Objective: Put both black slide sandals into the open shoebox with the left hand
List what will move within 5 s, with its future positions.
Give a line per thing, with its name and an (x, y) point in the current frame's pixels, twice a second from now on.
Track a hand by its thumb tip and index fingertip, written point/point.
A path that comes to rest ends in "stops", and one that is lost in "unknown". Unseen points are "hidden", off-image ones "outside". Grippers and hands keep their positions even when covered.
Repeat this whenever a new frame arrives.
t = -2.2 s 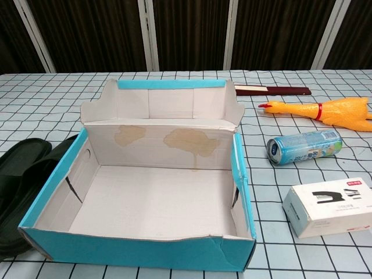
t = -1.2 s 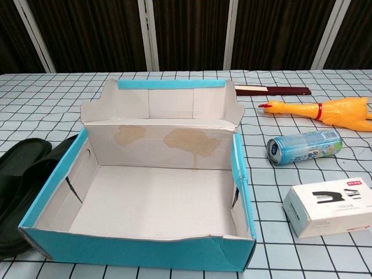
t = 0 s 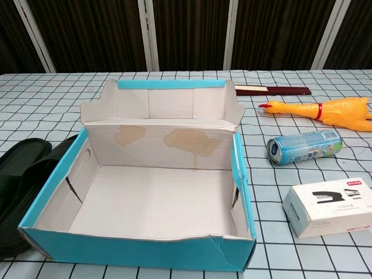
black slide sandal: (3, 183) (3, 183) (3, 183) (2, 184) (2, 182) (1, 177) (0, 170) (0, 139) (15, 73) (82, 48) (146, 91)
left robot hand: outside outside outside outside outside outside outside outside outside (38, 78)/(99, 76) (87, 116)/(141, 116)

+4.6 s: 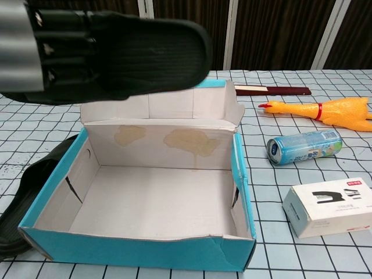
black slide sandal: (105, 58) (157, 99) (152, 109) (158, 121) (156, 131) (153, 137) (146, 148) (143, 156) (141, 157) (141, 157) (144, 160)
black slide sandal: (36, 195) (36, 195) (36, 195) (36, 195) (36, 195) (34, 194) (24, 191) (23, 191) (20, 190) stops
open turquoise shoebox: (145, 179) (145, 179) (145, 179) (146, 179) (146, 178) (142, 177) (131, 176) (128, 177) (124, 178) (124, 177) (130, 175)
left robot hand: (38, 78)/(99, 76) (99, 125)/(151, 126) (96, 134)/(146, 137) (99, 145)/(151, 150) (99, 157)/(151, 162) (96, 163)/(146, 169) (93, 167)/(143, 175) (92, 173)/(141, 184) (91, 173)/(142, 183) (90, 173)/(144, 182) (87, 170)/(147, 178)

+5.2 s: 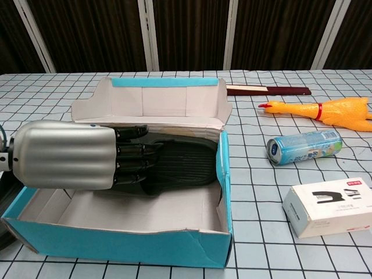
black slide sandal: (20, 189) (20, 189) (20, 189) (20, 189) (20, 189) (20, 189) (20, 189) (20, 189) (20, 189) (22, 188) (22, 179)
left robot hand: (84, 170)/(146, 177) (70, 148)/(147, 141) outside outside (0, 151)/(2, 104) (10, 158)/(31, 117) (20, 160)/(49, 125) (20, 172)/(54, 135) (28, 170)/(60, 139) (32, 170)/(60, 140) (27, 163)/(54, 134)

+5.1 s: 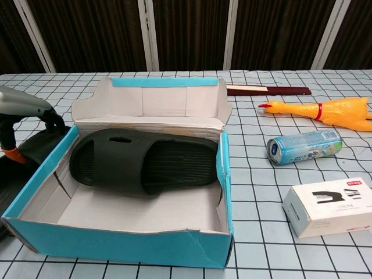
black slide sandal: (22, 177) (16, 120) (51, 75) (105, 66) (131, 112) (144, 133) (155, 156) (156, 174) (148, 184) (136, 189) (132, 194)
left robot hand: (26, 162)/(52, 133) (7, 106)/(35, 73) (31, 71)/(86, 46) (81, 76)/(169, 68) (116, 126)/(202, 126) (131, 147)/(213, 149) (142, 169)/(223, 172) (144, 188)/(222, 193) (135, 197)/(210, 204) (124, 203)/(197, 211) (120, 208)/(194, 219)

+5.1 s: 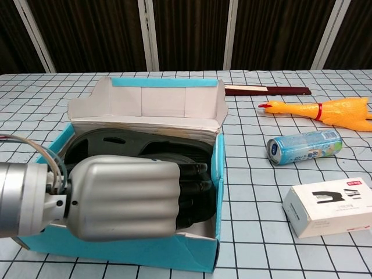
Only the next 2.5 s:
black slide sandal: (138, 163) (131, 162) (131, 161) stops
black slide sandal: (131, 195) (120, 198) (123, 194) (127, 191) stops
open turquoise shoebox: (122, 176) (114, 175) stops
left robot hand: (119, 209)/(193, 220) (110, 212)/(184, 227) (111, 206)/(194, 213) (107, 191)/(200, 188) (81, 154)/(184, 139) outside

